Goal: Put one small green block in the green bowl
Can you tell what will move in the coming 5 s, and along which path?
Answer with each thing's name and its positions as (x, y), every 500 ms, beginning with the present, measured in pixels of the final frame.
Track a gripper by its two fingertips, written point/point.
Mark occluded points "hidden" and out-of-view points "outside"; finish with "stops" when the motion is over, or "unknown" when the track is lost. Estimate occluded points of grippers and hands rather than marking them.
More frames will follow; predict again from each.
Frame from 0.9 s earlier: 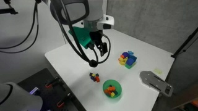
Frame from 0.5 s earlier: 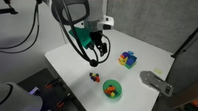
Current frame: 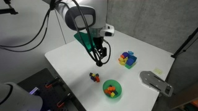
small dark green block: (97, 75) (97, 75) (97, 75) (97, 75) (97, 75) (97, 75) (97, 75) (99, 75) (102, 74) (105, 73) (108, 77)
gripper: (101, 59)/(93, 52) (103, 62)/(96, 55) (104, 66)/(98, 60) (103, 70)/(97, 65) (102, 74)/(96, 69) (100, 76)/(95, 71) (99, 77)/(94, 71) (97, 78)/(93, 74) (98, 75)/(96, 73) (104, 71)/(102, 70) (108, 78)/(106, 76)

